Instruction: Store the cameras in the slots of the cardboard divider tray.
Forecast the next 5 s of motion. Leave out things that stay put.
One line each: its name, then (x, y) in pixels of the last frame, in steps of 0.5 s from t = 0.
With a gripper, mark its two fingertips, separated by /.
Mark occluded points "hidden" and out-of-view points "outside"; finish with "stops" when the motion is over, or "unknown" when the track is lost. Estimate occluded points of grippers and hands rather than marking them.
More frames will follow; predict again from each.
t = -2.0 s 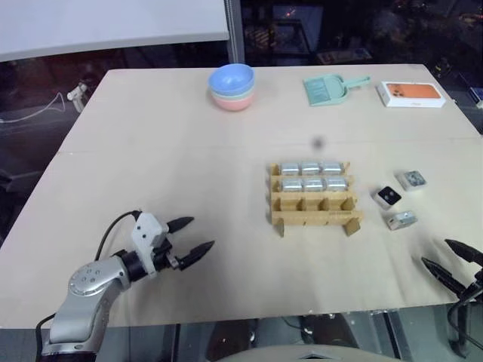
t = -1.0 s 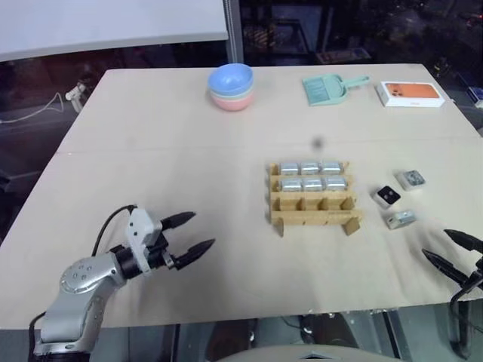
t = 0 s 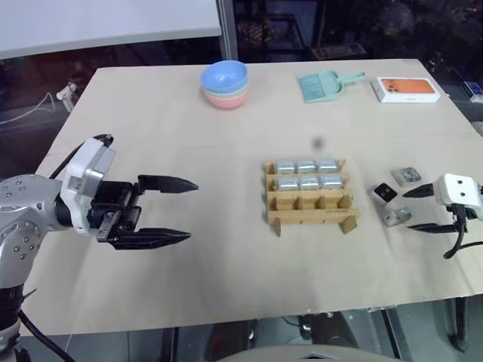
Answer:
small silver camera: (398, 217) (389, 212) (381, 207) (341, 194) (294, 185) (288, 201) stops
left gripper: (198, 188)/(191, 235) (197, 186)/(189, 235) (195, 185)/(186, 235) (193, 184)/(184, 234) (191, 184)/(183, 233) (189, 181)/(182, 231) (189, 179)/(182, 228) (190, 177)/(183, 227) (199, 173)/(192, 222) (200, 173)/(192, 222) (203, 170)/(198, 219)
right gripper: (403, 195)/(407, 227) (396, 195)/(400, 219) (389, 195)/(392, 211) (349, 183)/(351, 196) (302, 173)/(304, 187) (297, 187)/(298, 202) (297, 190)/(299, 205) (322, 162)/(327, 201) (392, 172)/(383, 201) (392, 180)/(375, 198) (383, 184)/(374, 198)

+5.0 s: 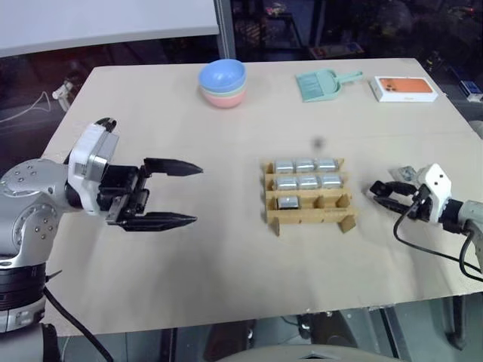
small silver camera: (379, 192) (336, 185) (293, 178) (275, 176) (276, 178) (281, 177) (297, 181) (313, 189) (320, 192) (319, 198) (317, 205)
left gripper: (203, 170)/(198, 219) (234, 167)/(233, 198) (265, 163)/(268, 177) (277, 163)/(280, 168) (277, 165)/(280, 170) (282, 165)/(285, 171) (297, 169)/(302, 178) (313, 178)/(320, 191) (321, 183)/(328, 196) (315, 175)/(323, 198) (309, 167)/(317, 200)
right gripper: (383, 184)/(374, 198) (337, 174)/(331, 193) (292, 163)/(289, 189) (274, 161)/(273, 189) (276, 161)/(273, 190) (302, 157)/(290, 192) (363, 184)/(344, 225) (402, 225)/(386, 266) (408, 213)/(389, 253) (403, 210)/(384, 251) (398, 207)/(378, 248)

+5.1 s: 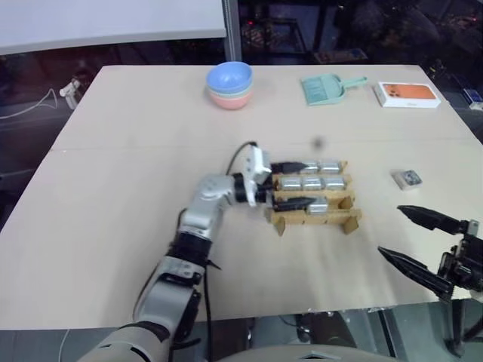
small silver camera: (408, 179) (407, 179) (408, 178) (405, 177) (405, 177) (405, 177) hidden (408, 179) (407, 178) (373, 173) (319, 165)
left gripper: (308, 166)/(316, 200) (270, 149)/(271, 190) (241, 149)/(237, 193) (237, 157)/(232, 201) (237, 157)/(232, 202) (237, 156)/(232, 202) (239, 156)/(235, 201) (245, 156)/(240, 201) (249, 154)/(243, 199) (259, 153)/(257, 192) (277, 155)/(281, 182)
right gripper: (397, 207)/(377, 247) (359, 192)/(344, 230) (330, 178)/(321, 216) (323, 178)/(318, 214) (319, 186)/(320, 210) (319, 195)/(319, 209) (319, 185)/(318, 209) (379, 164)/(362, 189) (413, 168)/(391, 181) (377, 166)/(363, 181) (320, 153)/(313, 176)

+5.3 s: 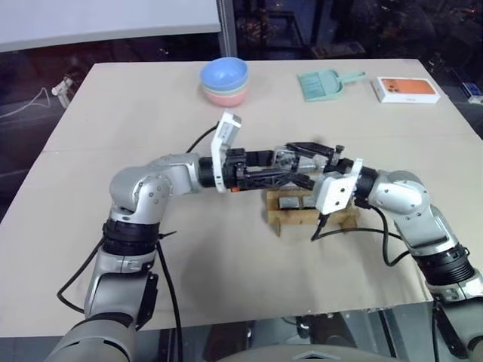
small silver camera: (286, 160) (281, 168) (280, 171) (286, 173) (314, 181) (338, 190) (349, 187) (347, 194) (344, 202) (343, 207) (344, 207)
left gripper: (287, 156)/(295, 176) (286, 153)/(293, 165) (285, 156)/(290, 161) (291, 159)/(296, 163) (317, 167)/(325, 177) (342, 179)/(349, 193) (355, 176)/(361, 189) (349, 177)/(356, 197) (344, 177)/(351, 206) (339, 175)/(345, 210) (341, 177)/(338, 216)
right gripper: (286, 145)/(283, 173) (280, 150)/(278, 180) (279, 150)/(277, 182) (292, 152)/(287, 189) (354, 176)/(340, 215) (415, 203)/(393, 243) (440, 231)/(418, 271) (441, 228)/(418, 268) (442, 226)/(419, 264) (440, 221)/(417, 260) (433, 217)/(410, 254)

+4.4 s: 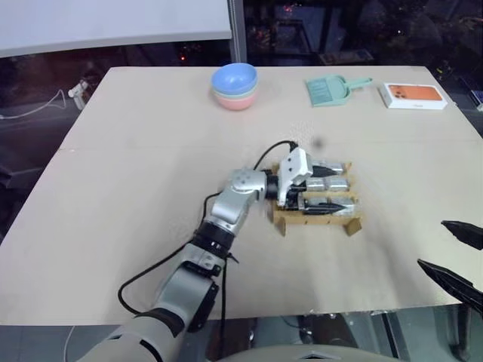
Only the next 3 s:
left gripper: (337, 173)/(346, 207) (346, 183)/(343, 222) (320, 154)/(321, 194) (251, 159)/(246, 201) (233, 160)/(227, 205) (232, 161)/(226, 207) (231, 166)/(227, 210)
right gripper: (441, 222)/(417, 260) (437, 220)/(414, 257) (419, 206)/(393, 243) (373, 185)/(358, 222) (353, 187)/(348, 212) (349, 197)/(349, 211) (343, 191)/(341, 210)

